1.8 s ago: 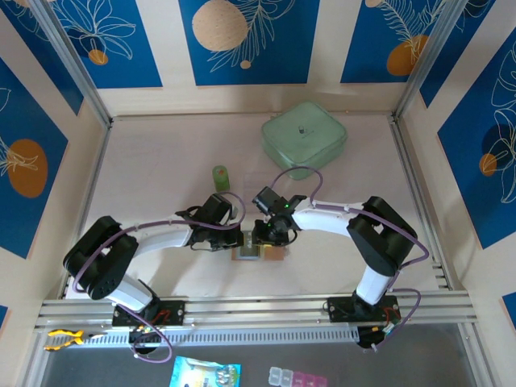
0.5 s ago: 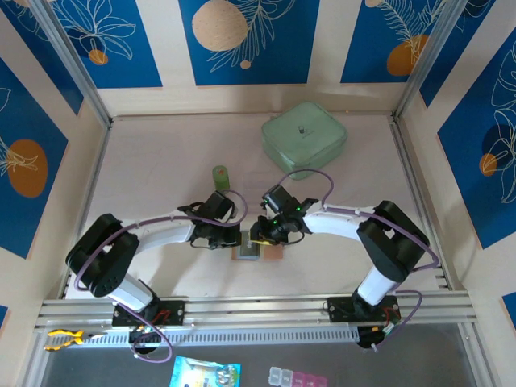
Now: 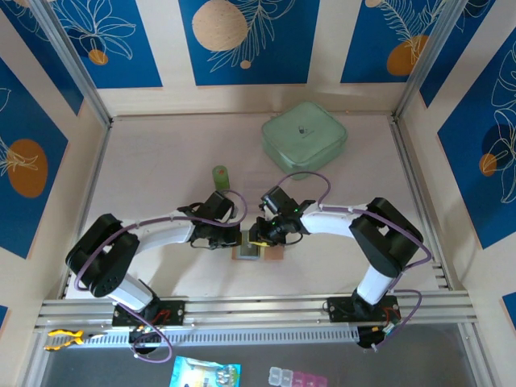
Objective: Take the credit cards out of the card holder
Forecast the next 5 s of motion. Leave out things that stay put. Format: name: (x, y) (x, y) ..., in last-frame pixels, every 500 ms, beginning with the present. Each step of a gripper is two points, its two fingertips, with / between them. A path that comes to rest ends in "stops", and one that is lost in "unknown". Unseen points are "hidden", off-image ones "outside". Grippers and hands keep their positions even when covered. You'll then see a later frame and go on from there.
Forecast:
black credit card: (249, 244) (251, 244) (253, 244) (256, 244) (257, 244) (257, 244) (257, 244) (257, 243) (260, 240) (268, 232) (267, 204)
robot's left gripper: (244, 237)/(244, 237) (244, 237)/(244, 237) (242, 238)/(243, 238) (247, 235)/(247, 235) (245, 231)/(245, 231) (253, 238)/(253, 238) (251, 239)/(251, 239) (251, 239)/(251, 239) (247, 239)/(247, 239) (243, 240)/(243, 240) (224, 224)/(227, 223)
robot's right gripper: (256, 230)/(261, 232) (258, 230)/(264, 231) (262, 227)/(269, 229) (268, 229)/(275, 230) (269, 230)/(275, 232) (271, 233)/(278, 235) (266, 233)/(272, 235) (266, 233)/(269, 234) (269, 231)/(269, 231) (280, 226)/(281, 226) (284, 193)/(284, 193)

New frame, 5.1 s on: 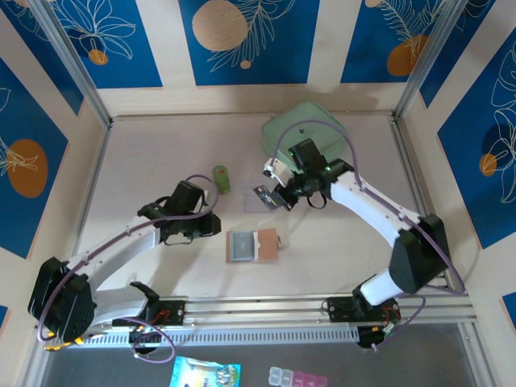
black credit card: (266, 198) (260, 188) (261, 193) (262, 199) (262, 204) (261, 209) stops
robot's left gripper: (216, 221)/(221, 220) (195, 213)/(202, 213) (194, 215)/(201, 215) (194, 216)/(201, 216) (193, 216)/(201, 216) (192, 216)/(200, 216) (200, 216)/(208, 216) (233, 232)/(234, 232) (233, 238)/(233, 238) stops
robot's right gripper: (281, 187)/(282, 187) (273, 175)/(273, 174) (275, 185)/(275, 185) (272, 196)/(272, 196) (272, 206)/(273, 202) (271, 189)/(272, 183) (267, 197)/(272, 195) (262, 218)/(267, 218) (250, 223)/(260, 224) (248, 228)/(254, 229) (251, 234)/(257, 235)

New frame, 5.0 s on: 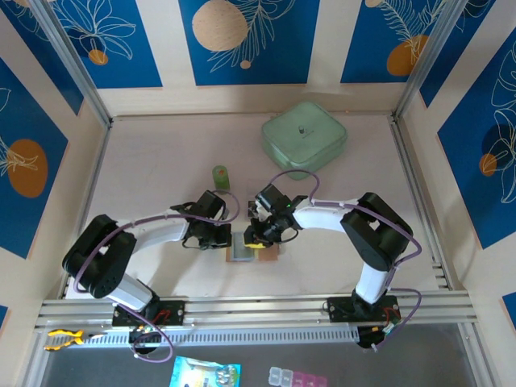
robot's left gripper: (233, 239)/(233, 239) (232, 238)/(232, 238) (231, 232)/(236, 231) (243, 238)/(249, 237) (247, 239)/(251, 238) (262, 239)/(266, 238) (273, 239)/(279, 237) (257, 226)/(263, 226) (230, 241)/(240, 240) (233, 245)/(241, 243) (239, 236)/(242, 236)
robot's right gripper: (251, 234)/(256, 235) (254, 235)/(259, 236) (255, 237)/(260, 238) (255, 237)/(260, 238) (257, 229)/(262, 230) (272, 221)/(276, 222) (284, 221)/(289, 223) (279, 226)/(284, 227) (259, 229)/(265, 230) (255, 229)/(261, 230) (252, 228)/(258, 230)

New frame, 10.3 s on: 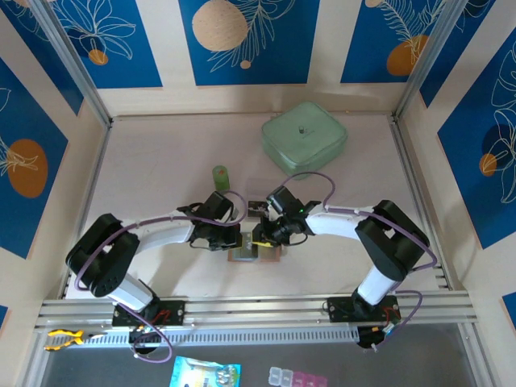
black credit card: (248, 245) (249, 245) (250, 245) (260, 246) (262, 245) (260, 245) (258, 244) (268, 230) (264, 210) (261, 203) (262, 206)
robot's left gripper: (244, 239)/(244, 239) (245, 239)/(245, 239) (245, 239)/(245, 239) (245, 239)/(245, 239) (245, 239)/(245, 239) (242, 238)/(243, 238) (240, 236)/(241, 236) (235, 230)/(236, 230) (227, 231)/(228, 231) (224, 233)/(227, 232) (223, 233)/(225, 233)
robot's right gripper: (259, 230)/(265, 232) (259, 233)/(264, 234) (261, 233)/(262, 233) (273, 231)/(274, 231) (271, 230)/(272, 231) (268, 231)/(271, 232) (269, 230)/(269, 230) (280, 217)/(281, 217) (277, 200)/(277, 200) (271, 187)/(271, 186) (274, 194)/(274, 193)

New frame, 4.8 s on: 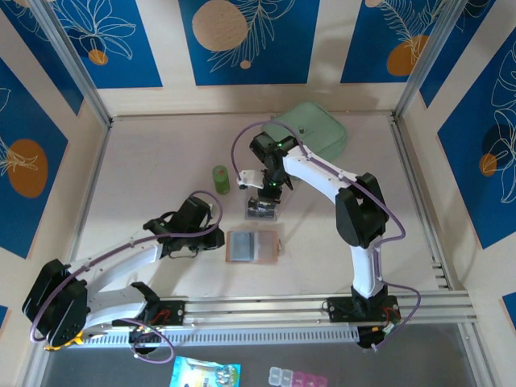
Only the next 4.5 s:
robot's left gripper: (223, 233)/(225, 233) (225, 235)/(227, 234) (230, 237)/(233, 236) (231, 237)/(233, 236) (231, 237)/(233, 236) (234, 238)/(236, 238) stops
robot's right gripper: (273, 191)/(273, 191) (275, 195)/(276, 190) (272, 182)/(274, 179) (271, 188)/(273, 185) (271, 188)/(274, 183) (265, 193)/(270, 191) (254, 222)/(260, 222) (244, 231)/(252, 232) (247, 235)/(254, 237) (251, 236)/(257, 237)

